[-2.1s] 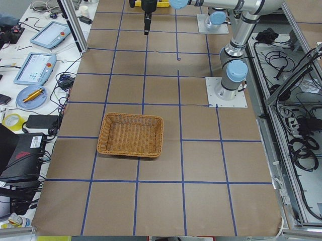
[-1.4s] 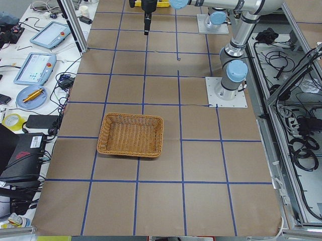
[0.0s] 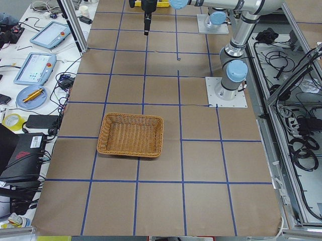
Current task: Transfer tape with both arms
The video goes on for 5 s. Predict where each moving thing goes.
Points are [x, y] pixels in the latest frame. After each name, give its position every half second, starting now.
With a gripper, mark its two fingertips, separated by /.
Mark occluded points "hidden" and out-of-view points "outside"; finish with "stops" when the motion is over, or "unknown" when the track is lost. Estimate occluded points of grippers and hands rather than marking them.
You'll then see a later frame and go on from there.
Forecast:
robot's right gripper: outside outside outside outside outside outside outside [161, 1]/outside [162, 2]/outside [161, 0]/outside outside

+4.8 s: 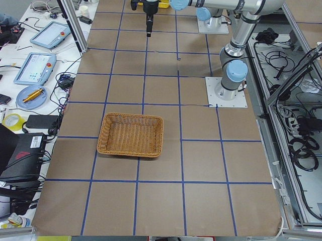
yellow tape roll: hidden hidden hidden hidden hidden hidden [139, 22] [139, 34] [139, 46] [139, 49] [139, 49]
robot's left gripper: [149, 37]/[149, 27] [149, 38]/[149, 28] [149, 38]/[149, 28] [149, 38]/[149, 28] [148, 37]/[149, 27] [148, 37]/[149, 27] [149, 38]/[149, 28] [149, 38]/[149, 28] [149, 38]/[149, 28] [148, 42]/[148, 32] [140, 49]/[141, 39]
robot's right gripper: outside [160, 1]/outside [159, 3]/outside [158, 0]/outside outside [148, 5]/[147, 3] [139, 29]/[140, 27] [136, 48]/[137, 46] [138, 54]/[139, 51] [134, 43]/[138, 37] [136, 10]/[139, 4]

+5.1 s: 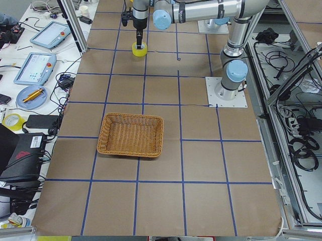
yellow tape roll: [139, 49] [139, 49] [138, 49] [136, 49] [133, 50] [133, 73] [132, 100] [132, 124] [131, 128] [129, 131] [128, 135]
robot's left gripper: [139, 49]/[139, 39] [135, 51]/[135, 42] [138, 53]/[138, 45] [139, 55]/[140, 50] [134, 55]/[134, 53] [128, 74]/[129, 71] [126, 109]/[128, 106] [126, 132]/[128, 129] [126, 136]/[128, 133] [119, 127]/[125, 118] [117, 87]/[125, 76]
robot's right gripper: [138, 5]/outside outside outside outside outside outside outside [147, 0]/outside [148, 4]/outside [153, 4]/outside [153, 1]/outside

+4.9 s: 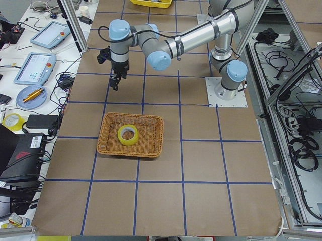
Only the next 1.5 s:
robot's left gripper: [116, 91]/[124, 80] [131, 55]/[134, 44] [148, 37]/[148, 26] [156, 37]/[155, 27]
robot's right gripper: [154, 1]/outside [150, 3]/outside outside outside

